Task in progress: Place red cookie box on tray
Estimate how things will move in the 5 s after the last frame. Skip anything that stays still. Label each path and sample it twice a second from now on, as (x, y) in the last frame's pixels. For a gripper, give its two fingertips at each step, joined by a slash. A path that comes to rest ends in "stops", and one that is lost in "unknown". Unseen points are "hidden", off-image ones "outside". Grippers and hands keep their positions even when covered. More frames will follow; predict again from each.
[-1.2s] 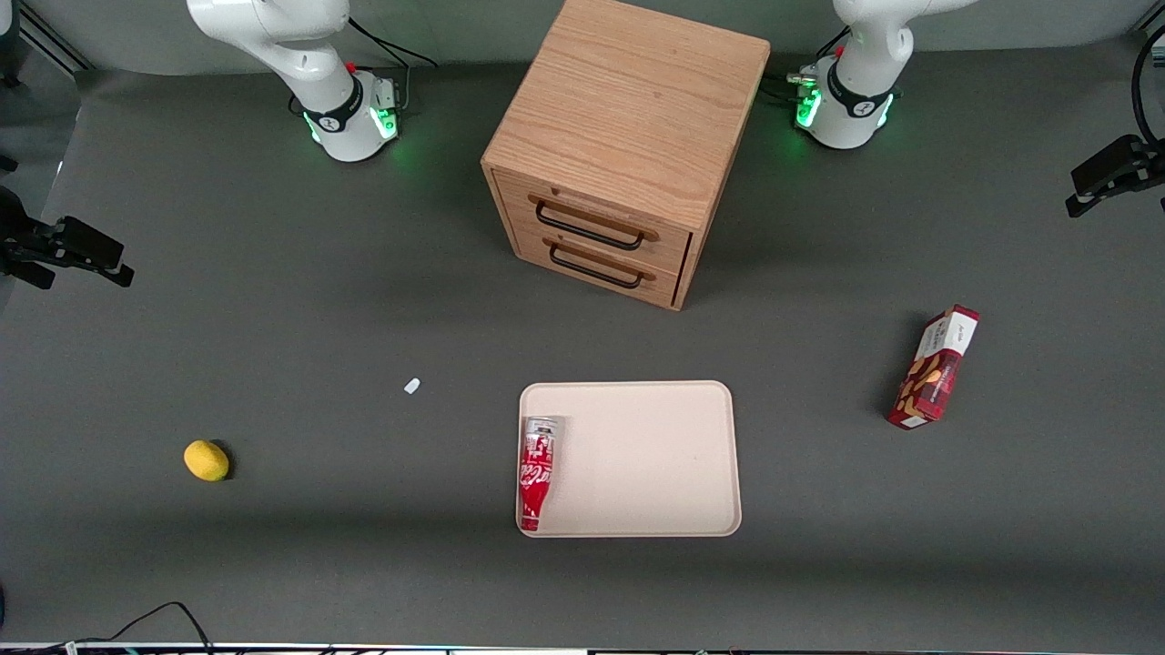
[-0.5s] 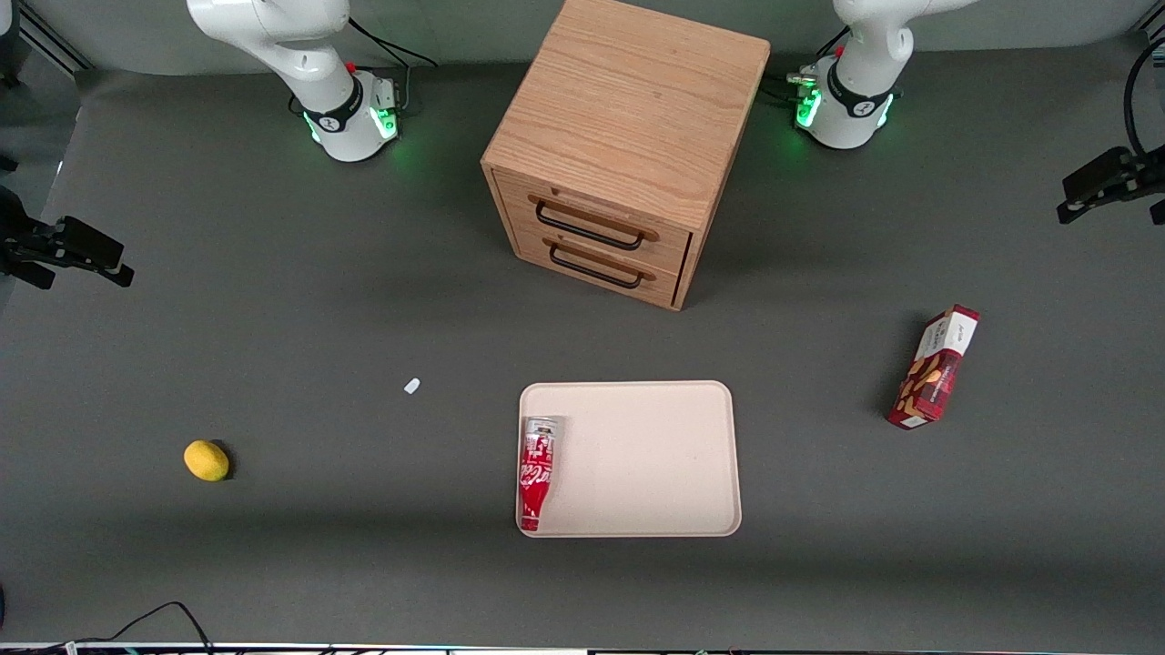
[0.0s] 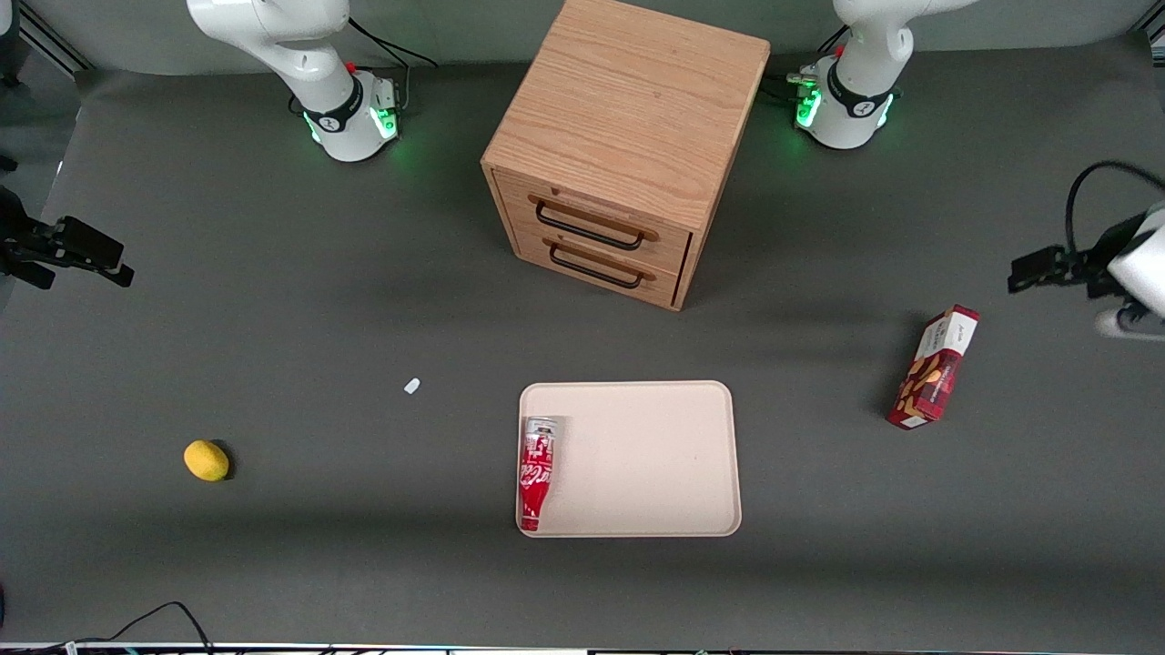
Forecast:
red cookie box: (934, 368) (934, 368) (934, 368) (934, 368) (935, 368) (940, 368) (955, 369) (999, 363) (962, 366) (849, 407) (769, 438)
gripper: (1011, 291)/(1084, 297) (965, 345)/(1030, 355) (924, 355)/(980, 370) (907, 356)/(959, 372) (917, 364)/(945, 373) (931, 367)/(939, 370) (951, 373)/(958, 375) (1001, 367)/(1010, 369) (974, 358)/(984, 359) (838, 415)/(846, 415) (741, 454)/(749, 454)

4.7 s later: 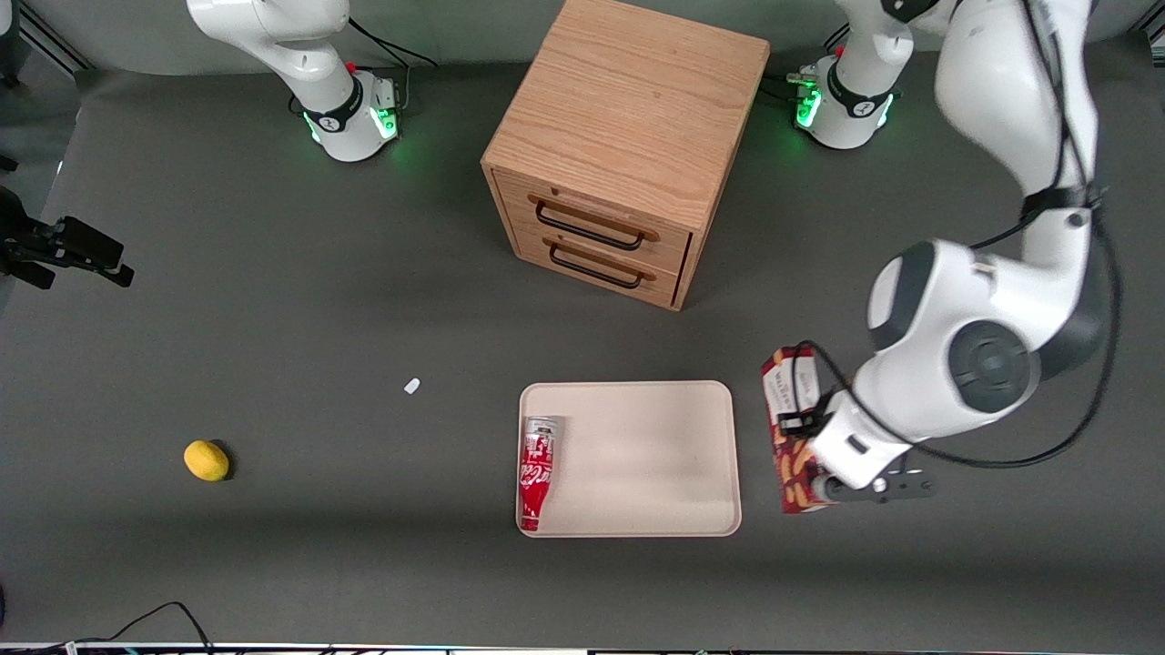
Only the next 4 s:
red cookie box: (801, 428) (752, 444) (721, 455) stops
gripper: (798, 434)/(806, 434) (723, 457)/(730, 457) (717, 460)/(724, 460) (706, 459)/(740, 458) (699, 461)/(752, 460) (706, 468)/(761, 466) (783, 459)/(844, 451) (956, 355)/(1026, 345) (1036, 265)/(1116, 257)

